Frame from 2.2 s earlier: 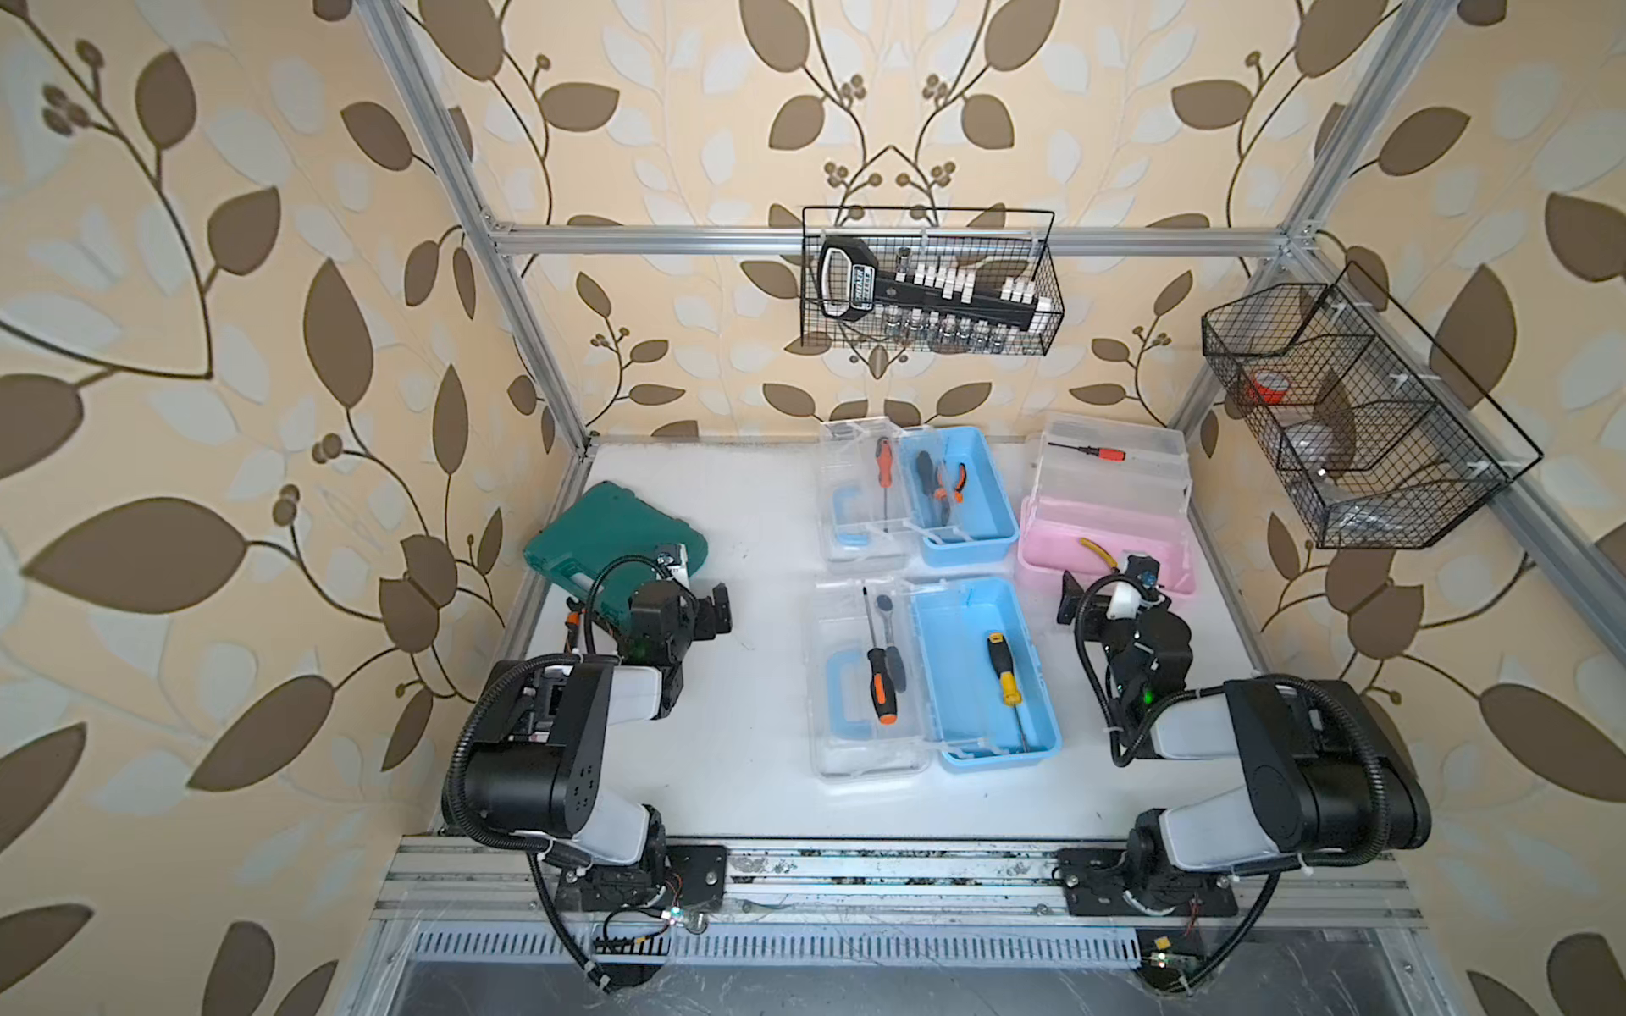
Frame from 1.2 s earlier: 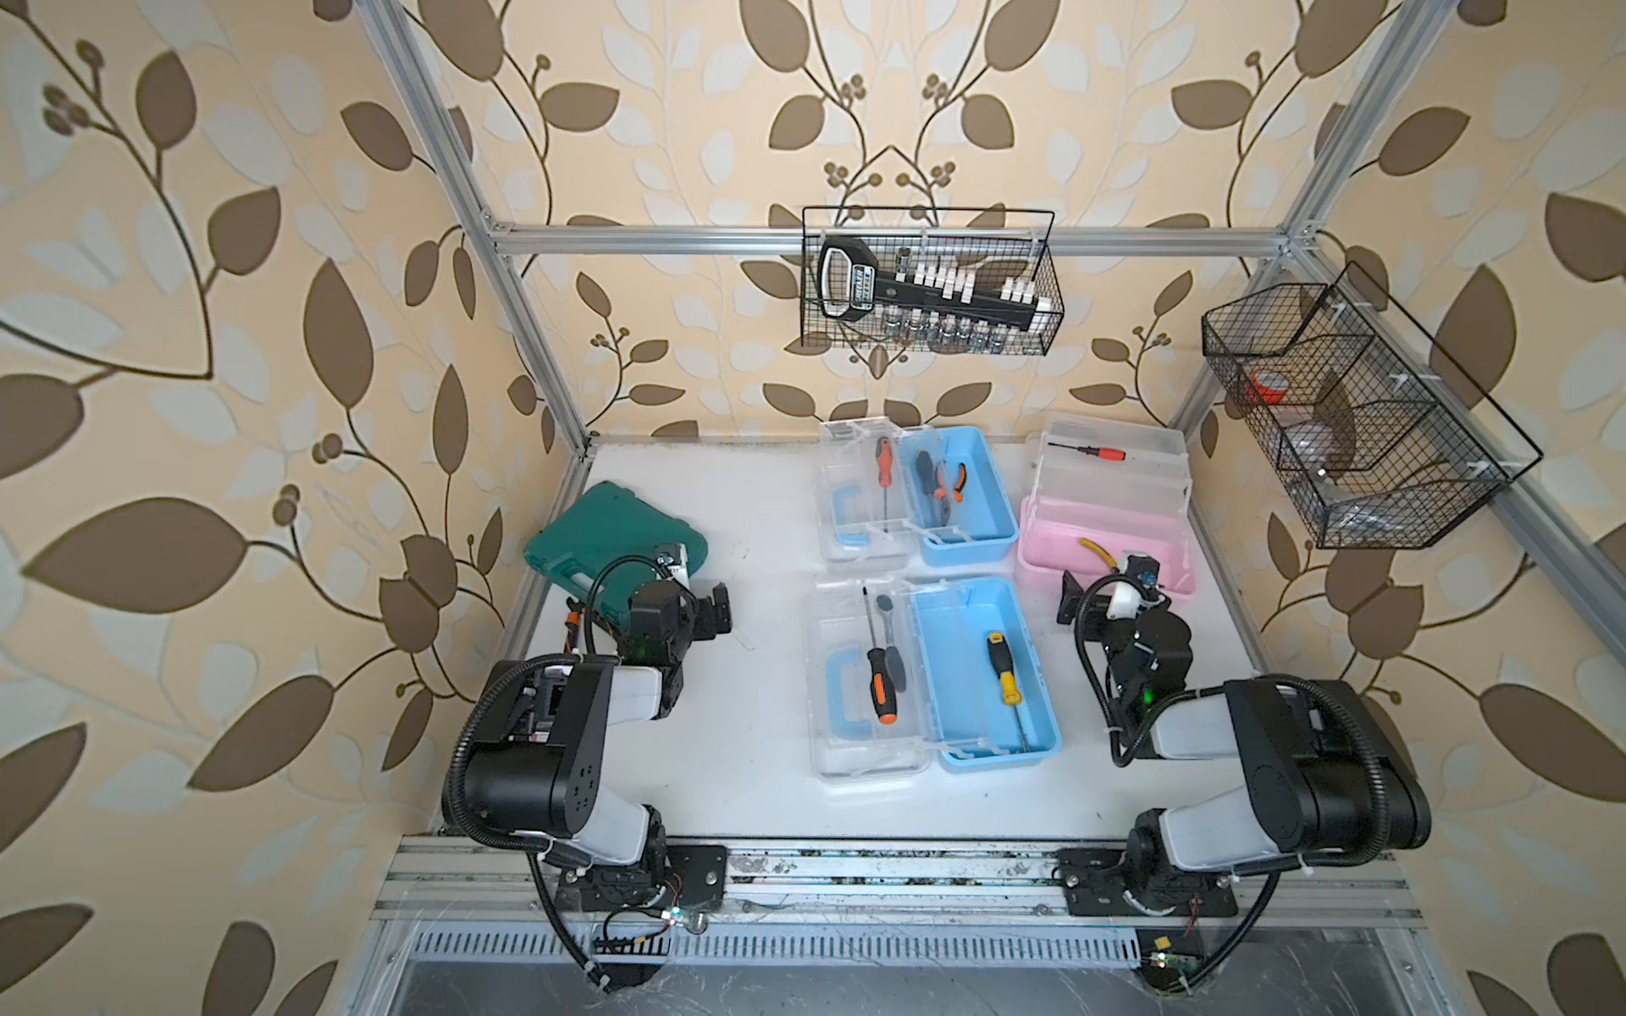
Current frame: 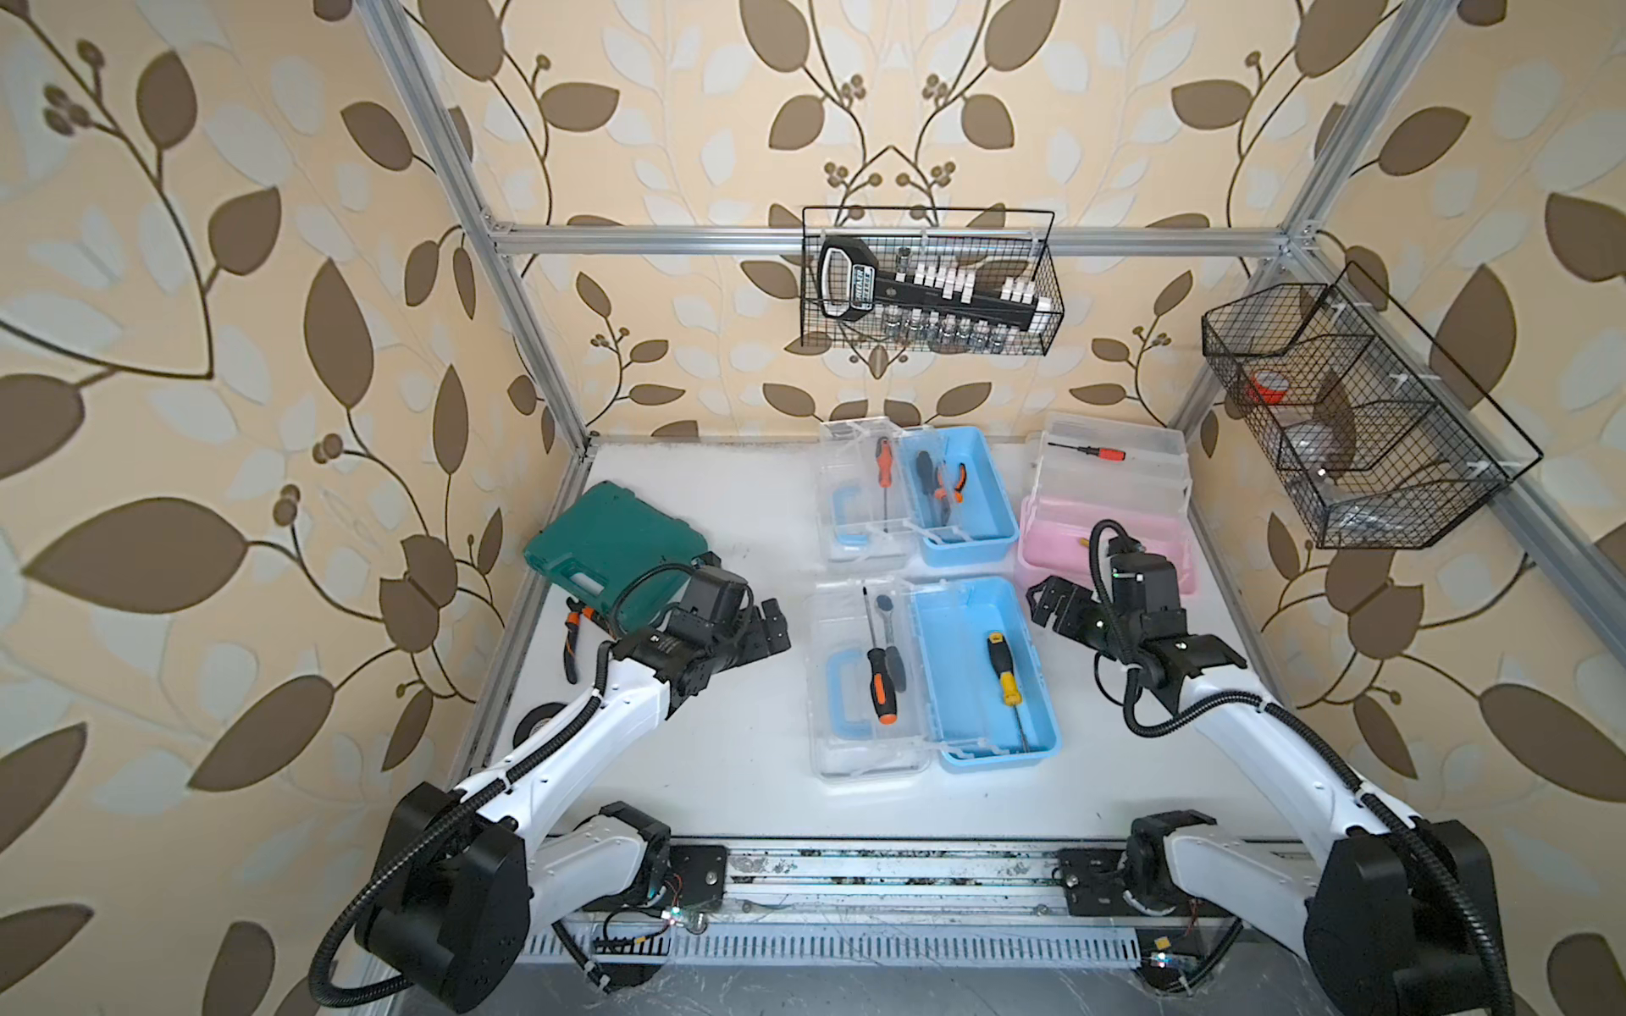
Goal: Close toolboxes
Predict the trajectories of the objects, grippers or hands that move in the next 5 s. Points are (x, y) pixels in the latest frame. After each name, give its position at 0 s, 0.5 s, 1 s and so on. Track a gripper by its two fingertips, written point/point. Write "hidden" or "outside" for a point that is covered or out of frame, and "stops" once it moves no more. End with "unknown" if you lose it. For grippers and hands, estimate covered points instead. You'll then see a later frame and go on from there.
blue toolbox with clear lid: (930, 673) (930, 673) (928, 673) (913, 671) (901, 667) (905, 667) (903, 668) (910, 674) (912, 676) (907, 676) (883, 672)
robot's left gripper: (724, 642)/(782, 622) (741, 660)/(802, 647) (750, 663)/(813, 655) (762, 648)/(826, 643) (785, 619)/(851, 619) (830, 601)/(896, 608) (864, 598)/(929, 609) (921, 605)/(986, 624) (925, 608)/(992, 631) (847, 587)/(913, 601) (826, 622)/(891, 633)
robot's right gripper: (1031, 592)/(1085, 616) (1029, 614)/(1084, 638) (1041, 644)/(1098, 667) (1007, 640)/(1062, 660) (995, 647)/(1048, 666) (973, 647)/(1023, 664) (967, 644)/(1015, 661) (967, 637)/(1016, 653) (973, 633)/(1023, 650) (979, 653)/(1026, 669) (944, 669)/(993, 680)

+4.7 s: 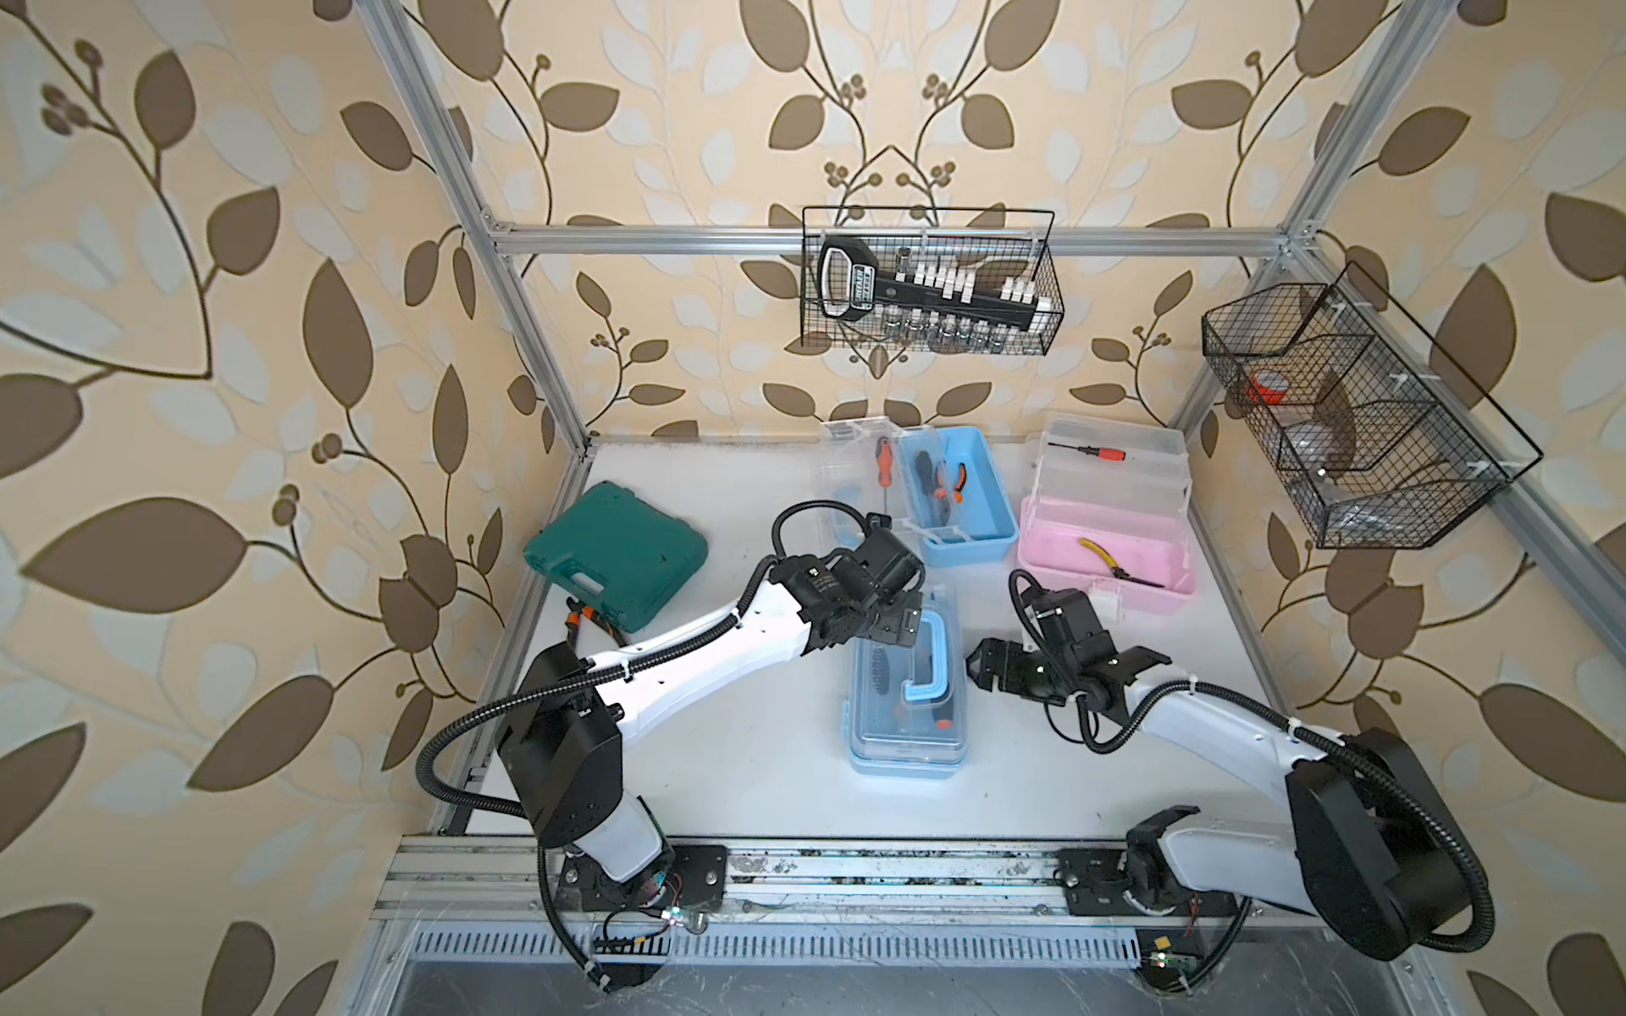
blue toolbox with clear lid: (905, 676) (868, 669) (857, 654) (858, 648) (845, 648) (835, 650) stops
robot's left gripper: (841, 599)/(906, 614) (808, 622)/(872, 628) (791, 598)/(853, 599) (797, 587)/(858, 590) (785, 589)/(848, 592) (773, 608)/(837, 611) stops
robot's right gripper: (965, 667)/(1014, 678) (921, 640)/(968, 649) (906, 609)/(953, 615) (941, 658)/(990, 661) (915, 673)/(962, 670) (904, 682)/(952, 665) (897, 678)/(943, 654) (888, 680)/(937, 655) (898, 653)/(952, 636) (892, 681)/(941, 654) (881, 671)/(932, 643)

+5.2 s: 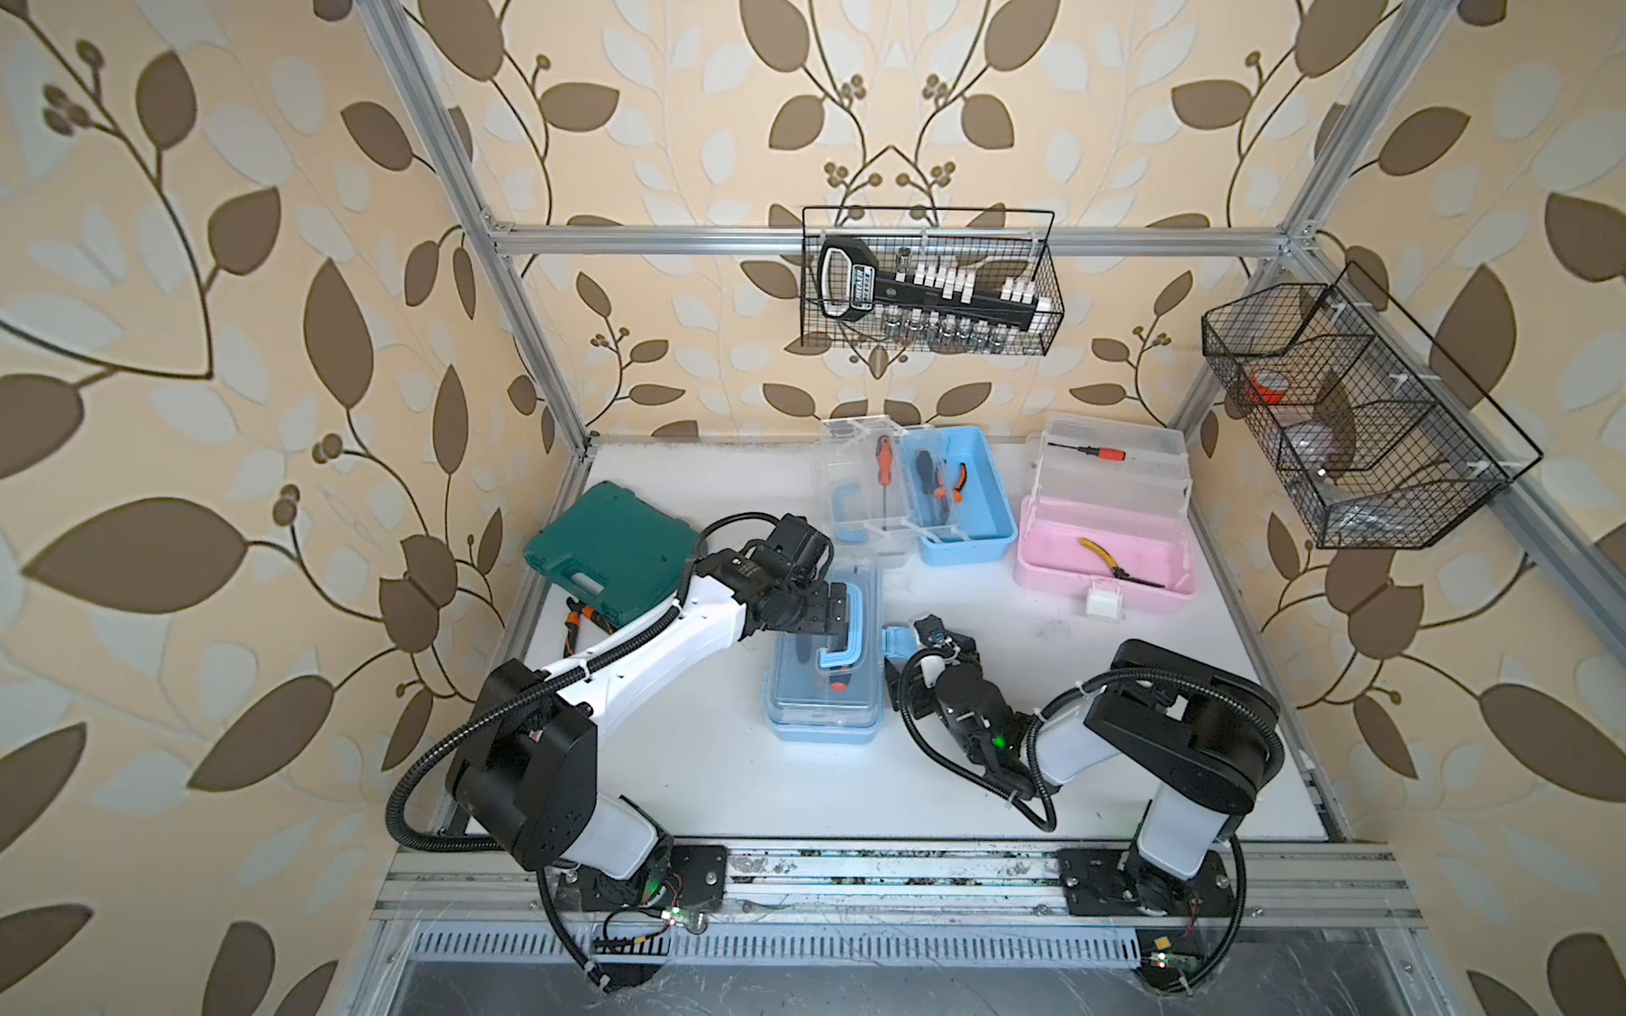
robot's right gripper: (885, 657)/(938, 633) (893, 640)/(949, 618) (891, 633)/(941, 615) (886, 638)/(925, 629) (890, 642)/(908, 642) (881, 637)/(893, 638) (876, 638)/(882, 639) stops

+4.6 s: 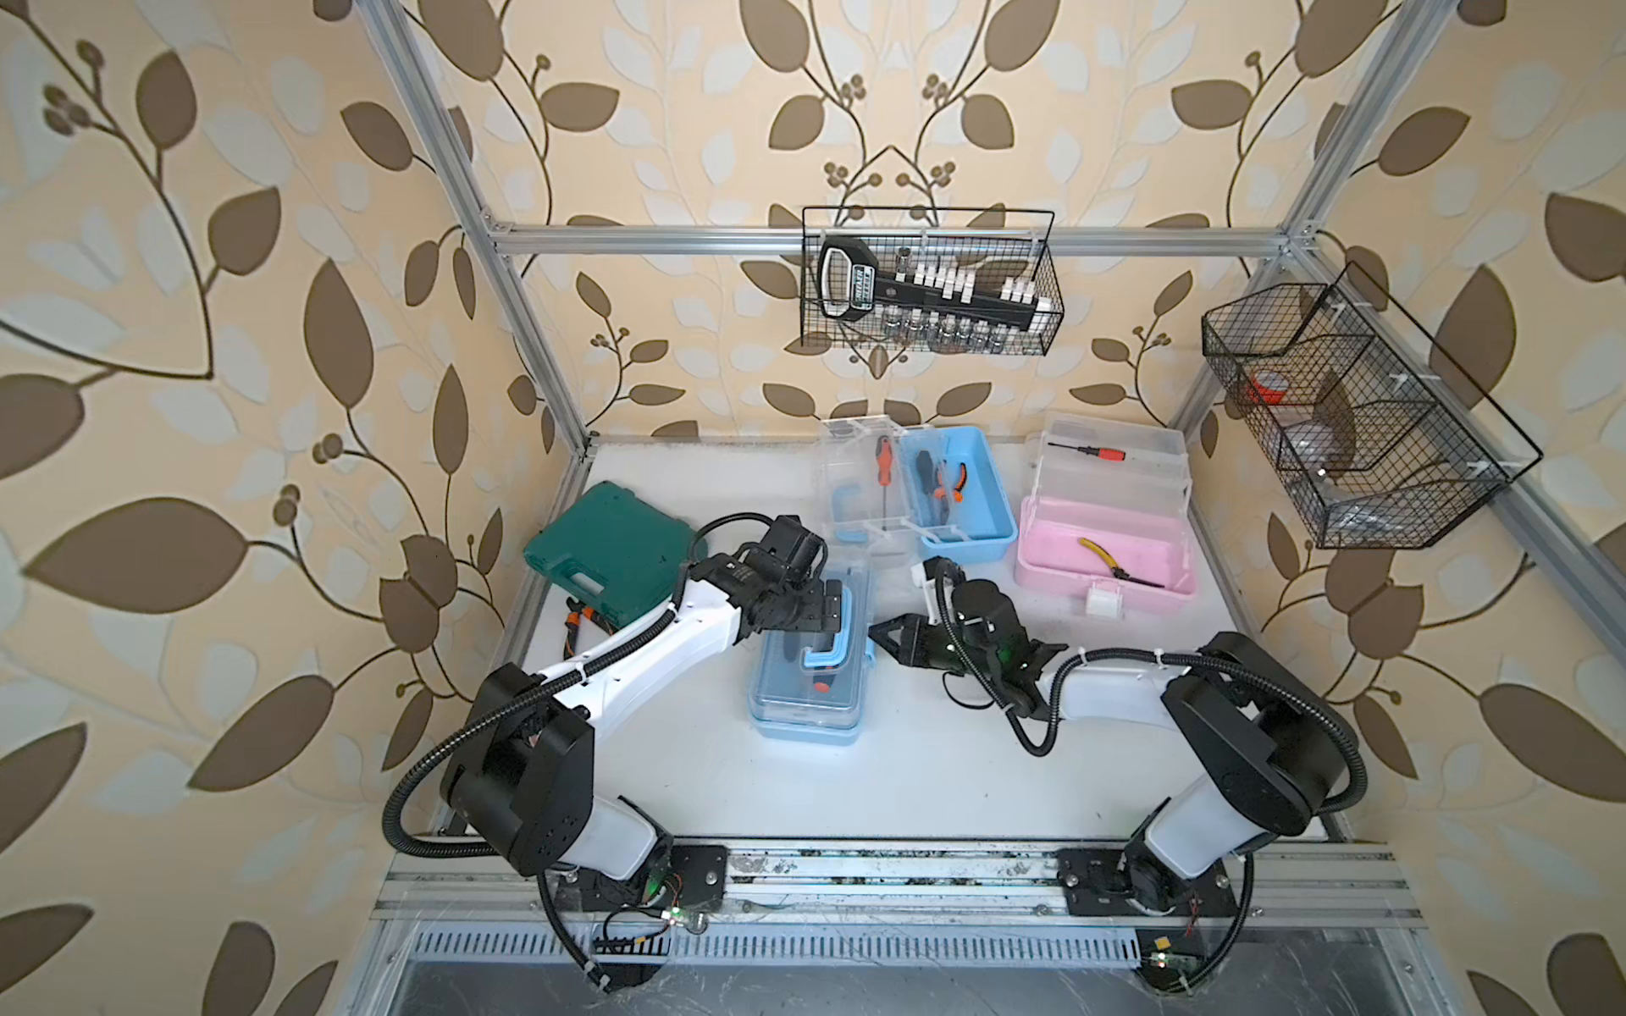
blue toolbox with clear lid: (813, 648) (814, 648) (815, 648) (816, 648) (816, 648) (816, 648) (816, 648) (816, 648) (809, 646) (776, 643) (743, 639)
robot's left gripper: (774, 610)/(836, 611) (774, 609)/(836, 611) (774, 609)/(836, 611) (776, 608)/(838, 609) (778, 608)/(840, 608) (779, 607)/(841, 607) (766, 622)/(831, 631) (813, 628)/(878, 647) (813, 613)/(864, 628) (775, 614)/(825, 623) (733, 605)/(798, 614)
robot's right gripper: (870, 633)/(877, 634) (874, 635)/(878, 636) (879, 637)/(880, 637) (881, 663)/(883, 663) (872, 656)/(874, 656) (874, 650)/(878, 650) (897, 613)/(925, 613) (950, 593)/(987, 598) stops

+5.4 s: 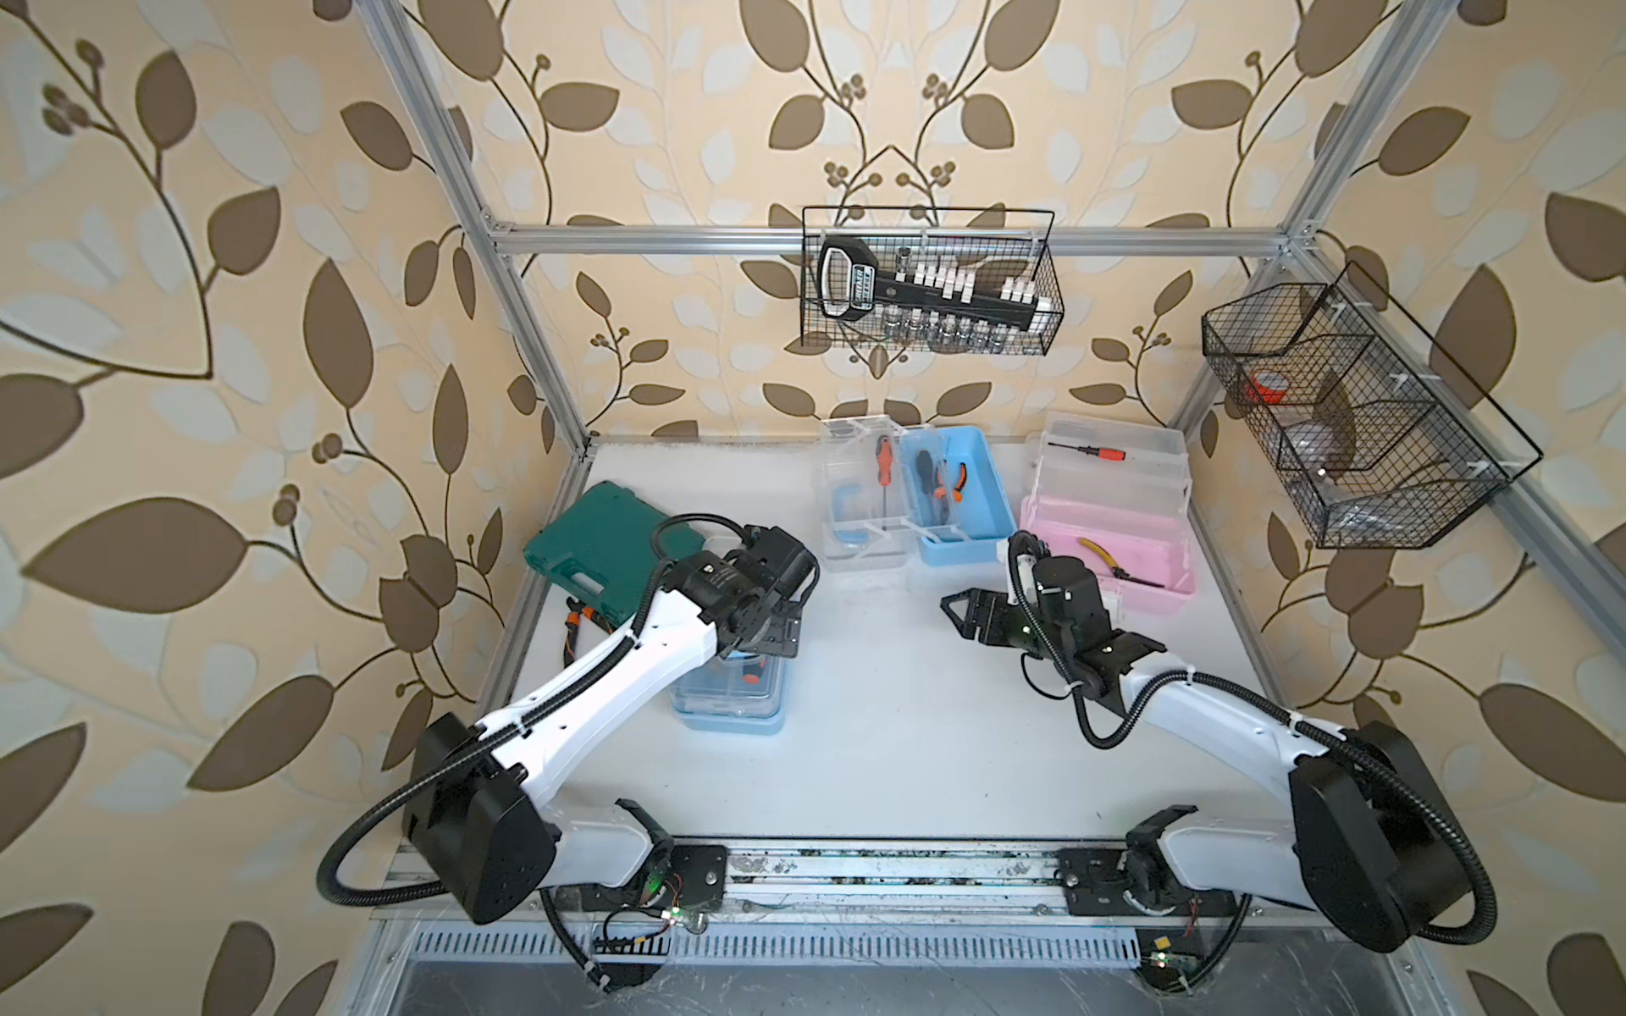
blue toolbox with clear lid: (739, 638) (739, 638) (739, 638) (764, 605) (767, 575) (766, 547) (765, 519) stops
robot's left gripper: (707, 621)/(776, 630) (674, 636)/(744, 634) (695, 597)/(753, 593) (715, 560)/(762, 558) (719, 515)/(765, 510) (710, 478)/(765, 470) (715, 517)/(773, 509) (719, 559)/(778, 551) (715, 568)/(776, 559) (721, 587)/(780, 577) (724, 600)/(782, 587)
robot's right gripper: (944, 603)/(979, 608) (941, 602)/(978, 607) (942, 602)/(978, 607) (940, 609)/(976, 614) (935, 614)/(972, 620) (926, 565)/(967, 572) (923, 519)/(963, 524) (922, 519)/(960, 521) (948, 484)/(974, 486) (943, 493)/(956, 494) (946, 497)/(947, 497)

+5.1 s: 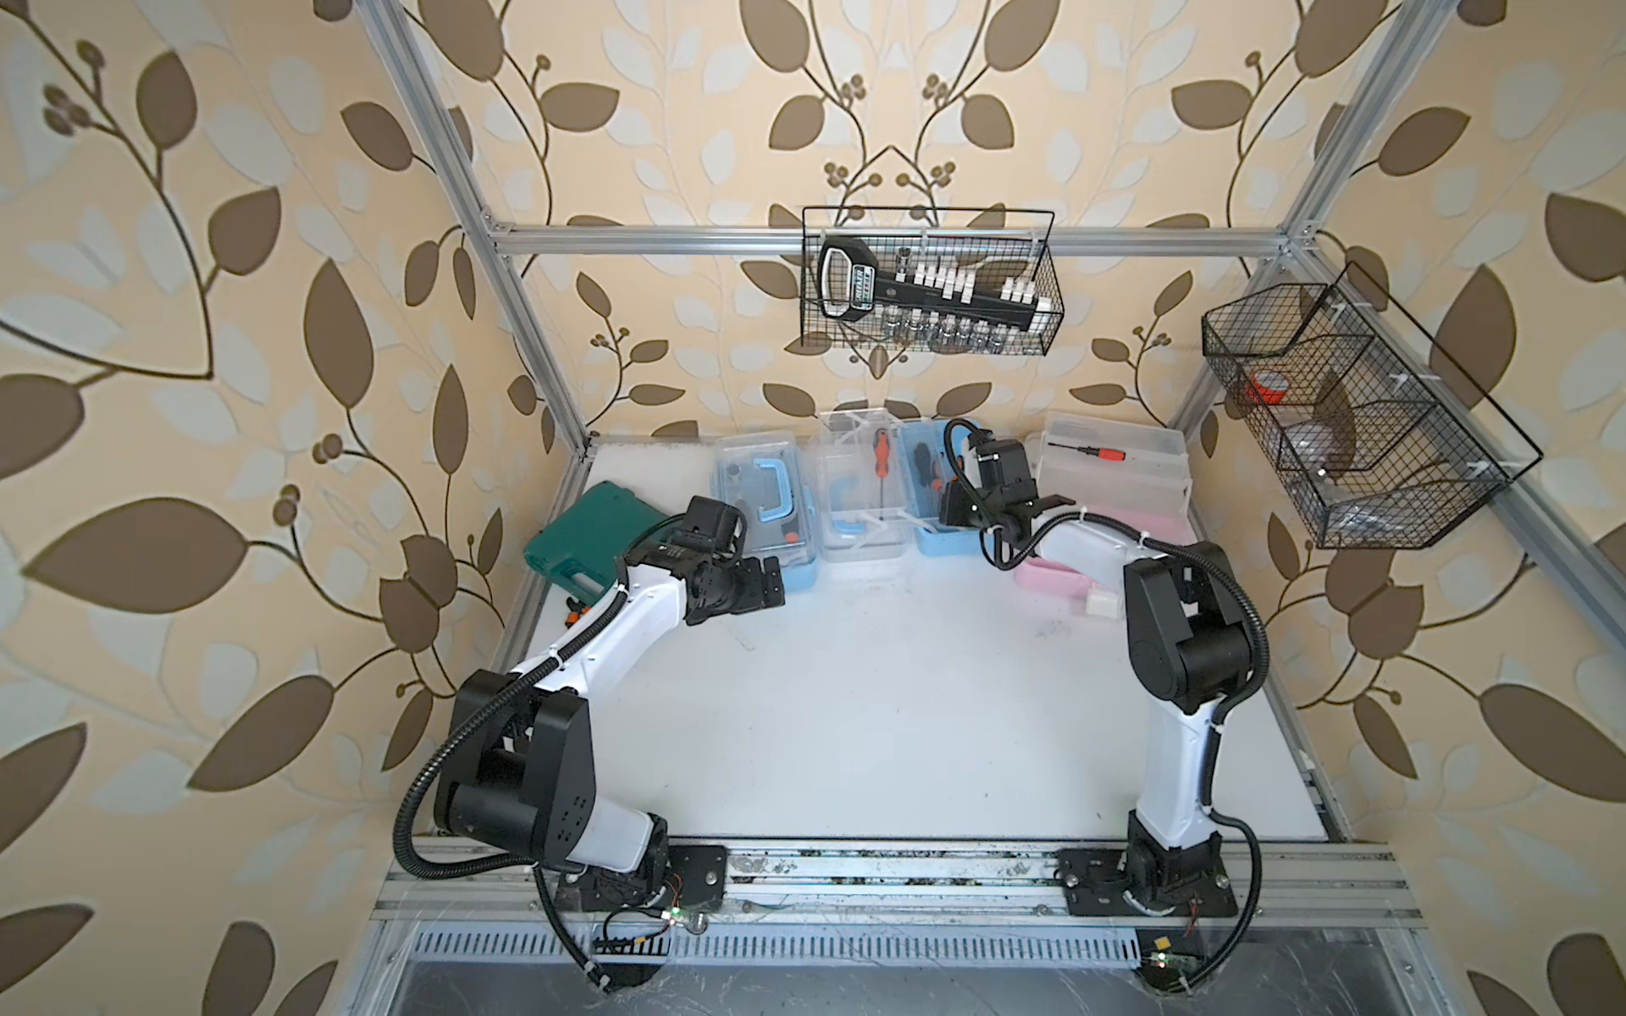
blue toolbox with clear lid: (910, 488) (901, 518) (910, 556) (904, 594) (905, 617) (910, 615) (915, 614) (922, 611) stops
robot's left gripper: (724, 603)/(782, 590) (722, 613)/(780, 599) (724, 631)/(782, 618) (739, 641)/(799, 633) (746, 640)/(806, 632) (748, 638)/(809, 632) (747, 637)/(808, 631) (743, 631)/(805, 625) (744, 631)/(806, 625) (753, 632)/(814, 628) (770, 623)/(830, 620)
robot's right gripper: (945, 500)/(947, 500) (938, 533)/(940, 534) (954, 581)/(956, 581) (959, 629)/(960, 629) (939, 652)/(965, 651) (900, 594)/(938, 586) (888, 609)/(928, 596) (913, 597)/(953, 583) (924, 580)/(969, 569) (1026, 568)/(1066, 575) (1020, 597)/(1027, 598)

